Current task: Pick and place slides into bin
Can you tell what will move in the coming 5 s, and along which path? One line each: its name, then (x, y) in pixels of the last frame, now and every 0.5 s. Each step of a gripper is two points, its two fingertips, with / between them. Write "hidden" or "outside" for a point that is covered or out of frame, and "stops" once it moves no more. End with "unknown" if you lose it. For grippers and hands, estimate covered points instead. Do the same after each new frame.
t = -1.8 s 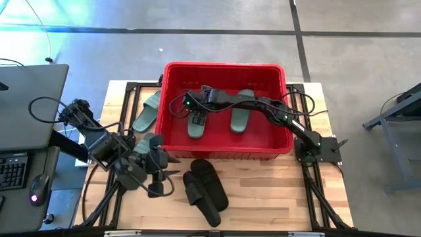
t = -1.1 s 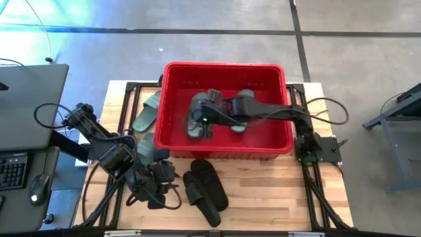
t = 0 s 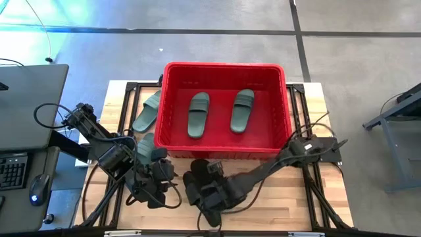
black slide: (210, 185) (210, 185) (210, 185) (218, 196) (226, 207) (231, 208) (227, 165) (222, 123) (219, 103) (217, 108) (221, 109)
robot's left gripper: (178, 177)/(177, 185) (175, 190)/(176, 197) (176, 195)/(178, 201) (172, 200)/(174, 207) (168, 201)/(170, 207) (169, 200)/(170, 207) (170, 203)/(171, 209) (172, 203)/(173, 210) (178, 203)/(179, 210) stops
robot's right gripper: (216, 184)/(213, 174) (211, 184)/(209, 175) (212, 183)/(210, 175) (210, 176)/(209, 172) (221, 182)/(221, 181) (231, 192)/(231, 192) (225, 135)/(225, 135) (229, 94)/(229, 94) (226, 88)/(226, 88) (220, 99)/(220, 98) (226, 102)/(227, 96)

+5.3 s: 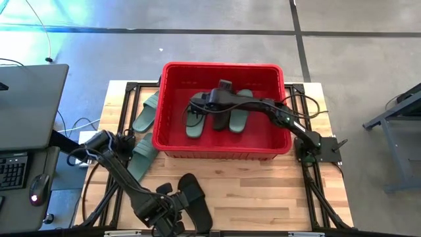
black slide: (195, 202) (195, 202) (195, 201) (194, 199) (194, 197) (194, 197) (194, 197) (193, 197) (190, 194) (190, 200) (187, 225)
robot's left gripper: (179, 205)/(181, 212) (185, 207)/(187, 213) (185, 201)/(188, 206) (188, 199)/(190, 204) (180, 185)/(183, 190) (183, 185)/(184, 187) (192, 195)/(193, 199) (192, 193)/(193, 205) (183, 180)/(185, 189) (183, 187)/(183, 188) (189, 213)/(189, 213)
robot's right gripper: (224, 99)/(226, 92) (230, 89)/(233, 81) (241, 79)/(245, 70) (240, 84)/(242, 75) (241, 81)/(244, 72) (240, 83)/(243, 74) (239, 85)/(242, 76) (239, 86)/(241, 77) stops

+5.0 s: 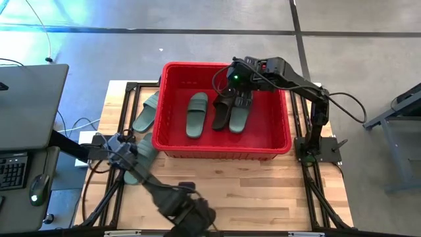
black slide: (187, 225) (193, 200) (192, 150) (190, 109) (185, 110) (180, 112) stops
robot's left gripper: (189, 213)/(189, 213) (191, 186)/(191, 187) (195, 117)/(195, 117) (185, 97)/(185, 97) (183, 98)/(183, 99) (182, 96)/(185, 102) (193, 98)/(195, 107) (189, 132)/(190, 140) (158, 145)/(159, 151) (142, 160)/(142, 165) (135, 155)/(135, 160)
robot's right gripper: (238, 89)/(240, 80) (236, 115)/(236, 108) (248, 133)/(247, 127) (246, 133)/(247, 126) (246, 130)/(247, 122) (246, 132)/(247, 124) (246, 134)/(247, 126) (246, 135)/(247, 127) (247, 138)/(248, 130) (246, 138)/(247, 131) (241, 142)/(242, 135)

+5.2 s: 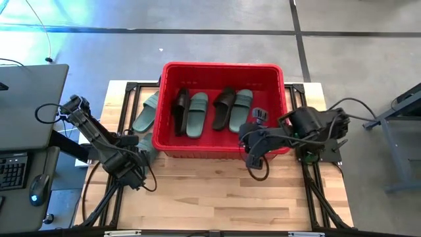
green slide: (141, 159) (141, 159) (141, 159) (142, 159) (143, 159) (142, 161) (141, 206) (173, 171) (190, 132) (193, 114) (193, 113)
robot's left gripper: (135, 155)/(135, 160) (138, 154)/(137, 159) (141, 157)/(140, 161) (144, 155)/(144, 159) (138, 148)/(138, 152) (138, 153)/(138, 154) (144, 189)/(144, 189) (171, 177)/(171, 177) (191, 104)/(191, 104) (191, 104)/(191, 105) (199, 102)/(200, 108)
robot's right gripper: (239, 144)/(240, 136) (238, 147)/(239, 139) (240, 154)/(241, 146) (240, 155)/(242, 147) (240, 155)/(242, 148) (240, 154)/(242, 146) (240, 154)/(242, 146) (239, 153)/(242, 146) (245, 166)/(248, 158) (248, 171)/(250, 163) (248, 170)/(250, 162)

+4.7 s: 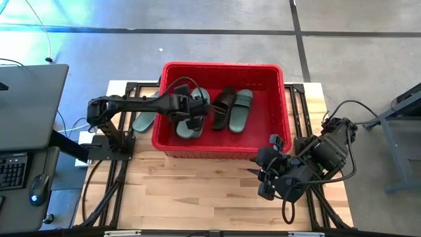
robot's left gripper: (192, 102)/(193, 105) (202, 103)/(203, 111) (194, 91)/(196, 100) (185, 106)/(185, 116) (150, 108)/(155, 116) (136, 112)/(140, 120) (139, 121)/(143, 128) (144, 111)/(147, 115) (141, 105)/(143, 109) (142, 110)/(143, 114) (149, 106)/(151, 109)
robot's right gripper: (248, 170)/(250, 162) (248, 170)/(250, 162) (244, 157)/(247, 149) (244, 155)/(246, 147) stops

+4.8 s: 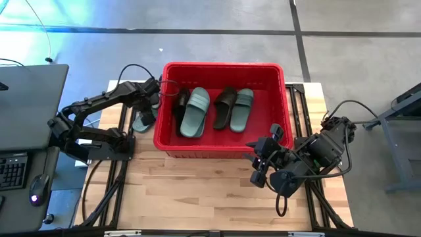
green slide: (149, 111) (149, 111) (149, 111) (150, 111) (151, 111) (151, 111) (152, 110) (153, 108) (150, 107) (149, 103) (141, 87)
robot's left gripper: (145, 108)/(147, 112) (150, 109)/(153, 112) (152, 113)/(155, 115) (152, 109)/(156, 110) (153, 108)/(157, 109) (158, 111)/(161, 111) (157, 106)/(161, 105) (156, 100)/(159, 99) (154, 103)/(155, 103) (158, 97)/(158, 97) (148, 82)/(148, 82)
robot's right gripper: (242, 153)/(246, 146) (242, 155)/(245, 148) (242, 157)/(245, 149) (242, 159)/(245, 151) (243, 159)/(245, 151) (243, 159)/(245, 151) (243, 159)/(246, 151) (243, 160)/(246, 152) (244, 162)/(246, 154) stops

